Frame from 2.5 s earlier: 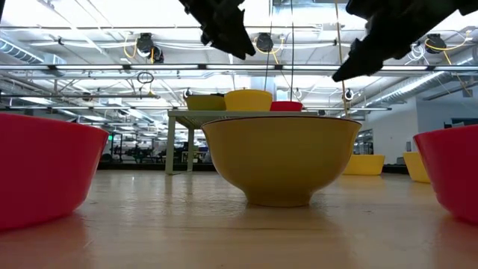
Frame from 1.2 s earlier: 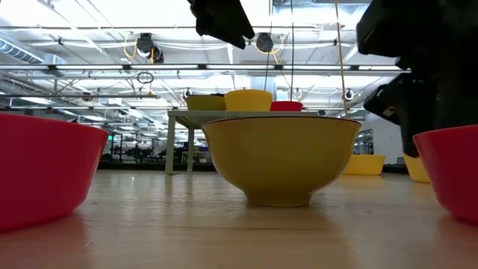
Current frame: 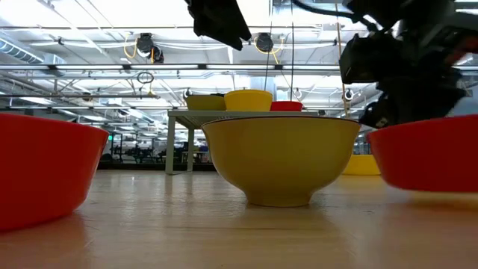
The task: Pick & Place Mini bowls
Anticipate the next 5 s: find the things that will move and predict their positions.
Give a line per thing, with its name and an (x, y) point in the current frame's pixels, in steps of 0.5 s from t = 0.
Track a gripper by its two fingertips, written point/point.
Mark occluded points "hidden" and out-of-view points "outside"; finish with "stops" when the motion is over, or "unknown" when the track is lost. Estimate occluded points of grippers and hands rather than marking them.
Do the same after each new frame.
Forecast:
red mini bowl: (429, 155) (379, 134) (329, 112) (279, 91) (283, 97) stops
robot's left gripper: (243, 47)/(249, 37) (233, 17)/(239, 2) (229, 21)/(237, 12) (223, 31)/(230, 24) (221, 34)/(227, 27) (220, 34)/(227, 27) (214, 39)/(220, 34) (213, 41)/(218, 35) (209, 44)/(214, 39) stops
robot's right gripper: (396, 163)/(396, 163) (323, 84)/(323, 84) (302, 67)/(302, 67) (292, 90)/(292, 90) (294, 97)/(294, 97) (289, 95)/(293, 96) (288, 72)/(295, 74) (328, 95)/(332, 97) (357, 143)/(362, 141) (350, 151)/(357, 149) (350, 166)/(356, 163)

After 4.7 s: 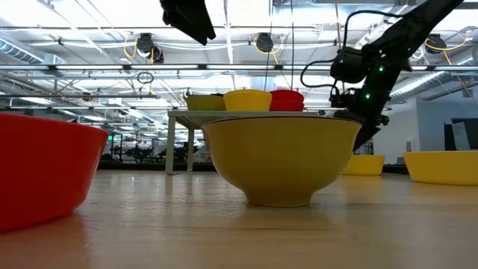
yellow mini bowl: (361, 164) (361, 164) (373, 161) (359, 108) (299, 66) (267, 62) (256, 78) (251, 87) (249, 93) (247, 99) (247, 99)
robot's right gripper: (346, 154)/(352, 152) (351, 168)/(356, 165) (360, 162)/(361, 162) (344, 103)/(344, 103) (292, 58)/(292, 58) (260, 58)/(260, 58) (247, 76)/(247, 76) (243, 74)/(245, 75) (259, 53)/(263, 56) (327, 72)/(326, 78) (408, 126)/(410, 128)

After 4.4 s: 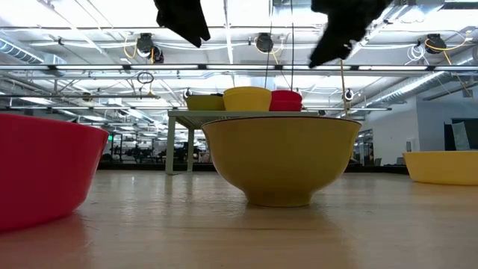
yellow mini bowl: (445, 167) (445, 167) (445, 167) (446, 167) (447, 167) (449, 167) (403, 164) (329, 106) (276, 61) (259, 66) (252, 83)
robot's right gripper: (311, 64)/(311, 70) (396, 116)/(397, 119) (449, 164)/(453, 163) (456, 170)/(460, 169) (423, 142)/(427, 147) (432, 172)/(438, 174) (391, 161)/(391, 162) (309, 94)/(309, 94) (276, 36)/(276, 36) (255, 58)/(255, 58) (247, 74)/(247, 74)

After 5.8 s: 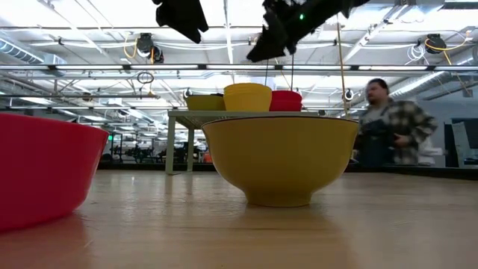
red mini bowl: (45, 170) (45, 170) (45, 170) (45, 170) (45, 170) (66, 165) (86, 159) (135, 151) (191, 143) (236, 140) (241, 155)
robot's left gripper: (202, 43)/(207, 31) (187, 41)/(193, 25) (141, 49)/(146, 29) (65, 129)/(66, 107) (48, 143)/(46, 116) (24, 182)/(16, 166) (87, 173)/(87, 171) (180, 159)/(181, 158) (218, 138)/(218, 138) (227, 152)/(227, 152) (227, 157)/(230, 154)
robot's right gripper: (249, 61)/(254, 63) (282, 37)/(283, 43) (306, 12)/(302, 24) (310, 5)/(305, 18) (310, 4)/(304, 17) (310, 3)/(305, 17) (310, 3)/(305, 18) (309, 9)/(304, 22) (306, 56)/(301, 63) (293, 76)/(288, 79) (294, 77)/(288, 80)

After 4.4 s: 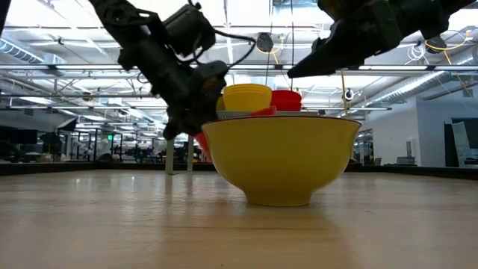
red mini bowl: (235, 137) (240, 152) (243, 164) (243, 164) (244, 163) (245, 159) (265, 107) (288, 53) (299, 51) (293, 76) (289, 81)
robot's left gripper: (225, 148)/(226, 147) (228, 156)/(230, 154) (229, 144)/(237, 135) (229, 56)/(234, 34) (220, 19)/outside (221, 19)/outside (220, 19)/outside (220, 18)/outside (227, 7)/outside (228, 8)/outside (227, 10)/outside
robot's right gripper: (294, 75)/(289, 78) (294, 77)/(288, 80) (304, 95)/(297, 95) (300, 132)/(289, 125) (290, 147)/(276, 137) (277, 184)/(263, 170) (284, 184)/(283, 183) (288, 47)/(288, 47) (287, 62)/(287, 62) (282, 86)/(282, 86) (275, 88)/(275, 88)

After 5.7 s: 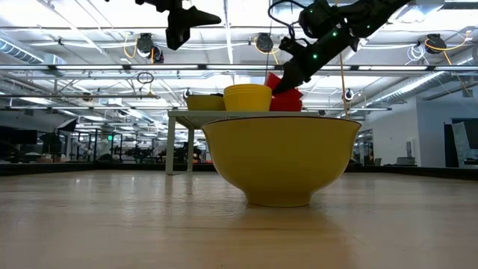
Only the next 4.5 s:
red mini bowl: (283, 89) (286, 96) (289, 103) stops
robot's left gripper: (223, 20)/outside (223, 20)/outside (222, 21)/outside (214, 40)/(207, 19) (228, 57)/(208, 35) (240, 116)/(215, 111) (243, 109)/(216, 105) (243, 121)/(220, 120) (248, 140)/(233, 154) (254, 131)/(253, 133)
robot's right gripper: (276, 94)/(276, 94) (278, 99)/(279, 98) (269, 80)/(273, 79) (278, 34)/(279, 38) outside/(281, 5) outside/(287, 5) outside/(290, 11) stops

